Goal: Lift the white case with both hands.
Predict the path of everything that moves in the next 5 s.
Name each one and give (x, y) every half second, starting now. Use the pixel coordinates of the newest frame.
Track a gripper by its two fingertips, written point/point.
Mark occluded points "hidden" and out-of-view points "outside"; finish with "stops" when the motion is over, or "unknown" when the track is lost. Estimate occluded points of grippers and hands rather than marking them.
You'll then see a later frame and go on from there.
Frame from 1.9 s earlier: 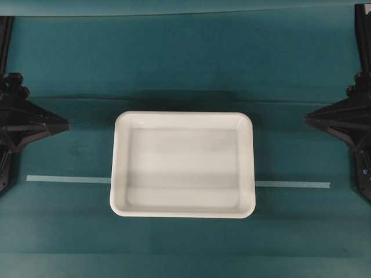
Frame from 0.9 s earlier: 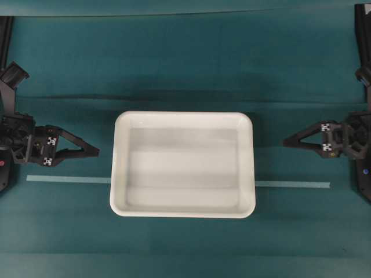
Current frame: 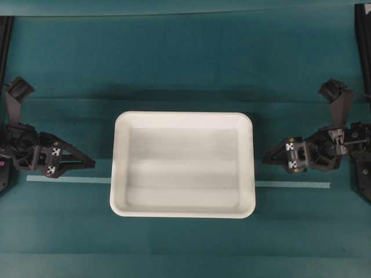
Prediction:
white rectangular case: (183, 164) (183, 164) (183, 164) (183, 164) (183, 165) (184, 165) (184, 165) (187, 164) (187, 159) (191, 152) (196, 145)
robot's left gripper: (92, 157)/(102, 167) (95, 154)/(103, 161) (109, 157)/(117, 164) (119, 159)/(128, 168) (123, 161)/(133, 169) (127, 165)/(129, 167) (127, 165)/(129, 167) (131, 163)/(134, 164) (127, 157)/(129, 158) (123, 148)/(125, 149) (127, 143)/(128, 143)
robot's right gripper: (256, 158)/(274, 155) (253, 159)/(268, 160) (244, 158)/(260, 159) (240, 158)/(256, 159) (237, 157)/(253, 160) (244, 158)/(247, 160) (243, 159)/(246, 161) (246, 159)/(249, 161) (249, 155)/(252, 156) (260, 144)/(262, 146) (267, 140)/(269, 142)

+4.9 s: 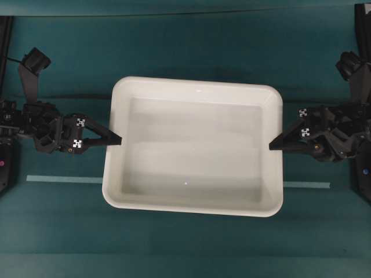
white rectangular case: (195, 147) (200, 136) (206, 125) (206, 114) (208, 109) (208, 107) (208, 107) (201, 131) (198, 145) (194, 152) (191, 157)
robot's left gripper: (127, 144)/(129, 144) (125, 137)/(126, 137) (125, 127)/(126, 127) (116, 116)/(116, 116) (114, 109)/(114, 109) (114, 108)/(114, 107) (115, 110)/(115, 109) (122, 130)/(124, 130) (122, 146)/(124, 146) (122, 155)/(124, 155) (120, 159)/(123, 159)
robot's right gripper: (265, 142)/(267, 144) (278, 129)/(280, 131) (291, 116)/(292, 119) (301, 102)/(302, 106) (307, 102)/(307, 105) (307, 101)/(307, 105) (304, 102)/(305, 105) (282, 130)/(285, 132) (270, 143)/(273, 144) (261, 148)/(265, 149) (256, 153)/(260, 153)

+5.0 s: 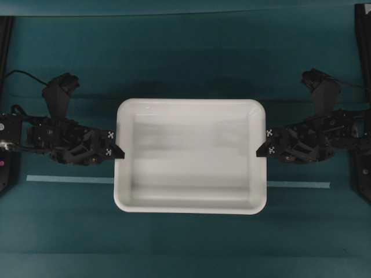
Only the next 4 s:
white rectangular case: (191, 156) (189, 164) (188, 166) (187, 168) stops
robot's left gripper: (120, 159)/(123, 159) (116, 169)/(118, 169) (115, 171)/(117, 171) (115, 169)/(118, 169) (119, 167)/(121, 167) (102, 166)/(128, 167) (108, 163)/(131, 164) (110, 145)/(125, 154) (98, 125)/(100, 147)
robot's right gripper: (257, 153)/(260, 153) (255, 160)/(260, 160) (254, 163)/(258, 163) (252, 164)/(256, 164) (252, 165)/(258, 165) (244, 166)/(270, 166) (246, 163)/(272, 164) (257, 150)/(276, 142) (281, 142)/(288, 117)

